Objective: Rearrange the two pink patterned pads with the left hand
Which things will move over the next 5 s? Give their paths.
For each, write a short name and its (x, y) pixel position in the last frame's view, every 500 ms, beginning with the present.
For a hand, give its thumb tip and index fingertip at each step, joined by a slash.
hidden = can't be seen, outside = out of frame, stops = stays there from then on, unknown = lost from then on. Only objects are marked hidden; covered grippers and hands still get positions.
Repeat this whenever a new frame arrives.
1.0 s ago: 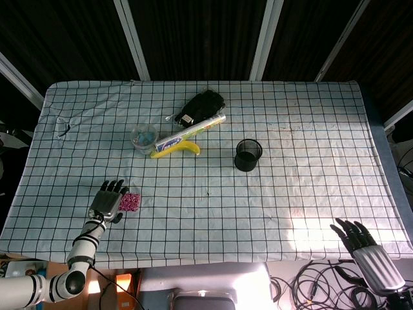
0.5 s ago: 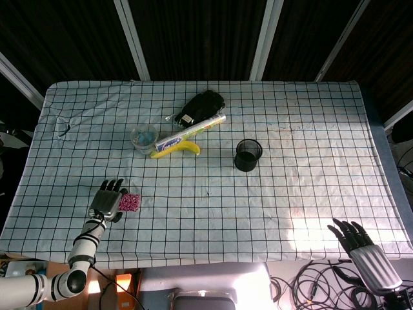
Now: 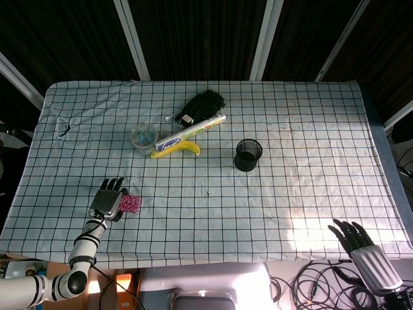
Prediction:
pink patterned pad: (128, 203) (126, 201) (104, 206) (93, 212) (93, 212) (93, 212) (93, 212) (93, 212) (93, 212) (93, 212) hidden
pink patterned pad: (128, 203) (128, 203) (128, 203) (128, 203) (128, 203) (128, 203) (128, 205) (128, 206) (127, 207) (126, 208) (118, 212)
left robot hand: (122, 212)/(127, 193) (120, 210)/(125, 191) (98, 215)/(102, 195) (93, 221)/(96, 197) (103, 221)/(107, 190) (118, 217)/(124, 190) (122, 215)/(127, 195) (122, 215)/(127, 195) (122, 215)/(128, 196) (122, 215)/(127, 195) (112, 220)/(117, 199)

